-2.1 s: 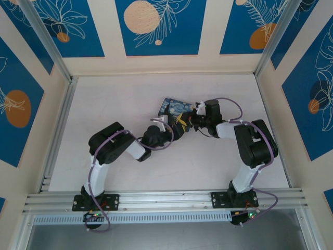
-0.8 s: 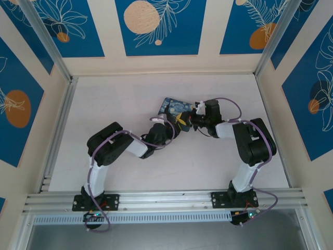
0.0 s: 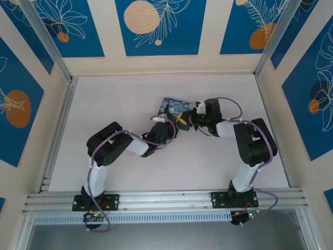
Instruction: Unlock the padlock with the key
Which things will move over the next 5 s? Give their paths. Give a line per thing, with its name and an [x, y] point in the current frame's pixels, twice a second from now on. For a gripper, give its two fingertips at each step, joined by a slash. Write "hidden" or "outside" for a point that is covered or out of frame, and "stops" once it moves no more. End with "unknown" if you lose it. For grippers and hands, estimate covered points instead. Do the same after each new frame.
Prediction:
blue Starry Night tin box: [176, 114] [174, 118] [175, 120] [175, 118] [178, 119] stops
small silver key: [177, 120] [184, 124] [188, 147] [187, 149] [186, 147] [187, 146] [186, 143] [186, 140] [184, 138] stops
robot's right gripper: [179, 117]/[179, 117] [186, 122]/[186, 122] [190, 144]/[190, 144] [189, 147]/[189, 147] [187, 145]/[187, 145] [188, 144]/[188, 144] [189, 140]/[189, 140] [189, 139]/[189, 139] [186, 137]/[186, 137] stops

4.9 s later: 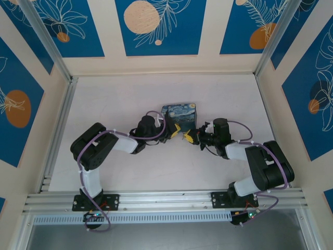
robot's right gripper: [185, 134]/[185, 135] [185, 135]/[185, 136] [185, 136]/[185, 136] [184, 135]/[184, 135] [184, 133]/[184, 133] [182, 129]/[182, 129] [182, 128]/[183, 128] [181, 123]/[182, 129] [188, 124]/[191, 133] [187, 135]/[197, 139] [184, 142]/[193, 141]

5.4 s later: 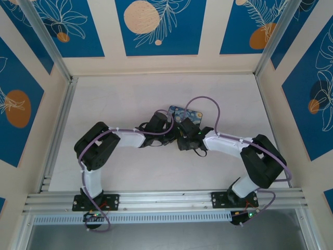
robot's right gripper: [182, 143]/[190, 141] [182, 142]/[188, 140] [181, 140]/[187, 138] [183, 138]/[186, 137] [184, 138]/[185, 137] [182, 136]/[191, 134] [182, 137]/[188, 135] stops

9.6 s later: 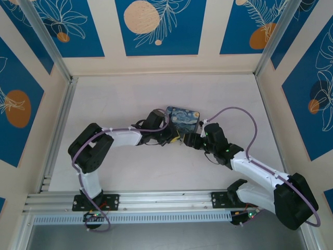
small blue padlock: [179, 139] [181, 139] [180, 139] [181, 133] [181, 133] hidden hidden hidden hidden hidden [189, 137]
robot's left gripper: [178, 138]/[179, 137] [174, 145]/[183, 138] [158, 139]/[172, 131] [154, 144]/[168, 136] [151, 141]/[165, 132] [145, 140]/[159, 131] [144, 141]/[157, 132] [145, 141]/[158, 131] [147, 137]/[160, 128] [154, 127]/[168, 119] [156, 127]/[172, 123]
robot's right gripper: [185, 137]/[193, 138] [186, 142]/[194, 144] [185, 138]/[193, 141] [185, 123]/[192, 126] [182, 135]/[190, 137] [179, 135]/[189, 136] [179, 135]/[188, 135] [180, 133]/[186, 134] [185, 136]/[187, 136] [189, 137]/[190, 137] [191, 137]/[192, 137]

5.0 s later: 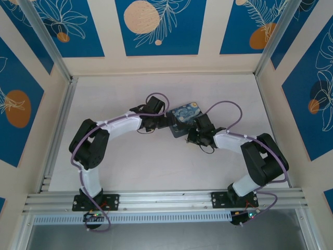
small blue padlock: [189, 137] [191, 135] [193, 134] [196, 130] [201, 124] [188, 140] [172, 147] [159, 149] stops
small silver key: [187, 141] [189, 140] [188, 138] [193, 133] [201, 129] [187, 145] [171, 153] [158, 155] [161, 155] stops
robot's left gripper: [156, 127]/[172, 123] [158, 127]/[173, 123] [159, 127]/[175, 123] [162, 127]/[176, 123] [163, 126]/[177, 122] [160, 125]/[176, 121] [141, 119]/[157, 113] [133, 128]/[149, 121] [121, 120]/[139, 114] [91, 121]/[112, 116] [90, 121]/[110, 119]
robot's right gripper: [191, 137]/[192, 137] [192, 136]/[193, 136] [192, 133]/[193, 134] [195, 129]/[196, 129] [202, 123]/[202, 123] [193, 136]/[194, 137] [162, 150]/[163, 150] [161, 148]/[167, 151] [184, 134]/[197, 139] [220, 116]/[238, 124] [223, 116]/[241, 122]

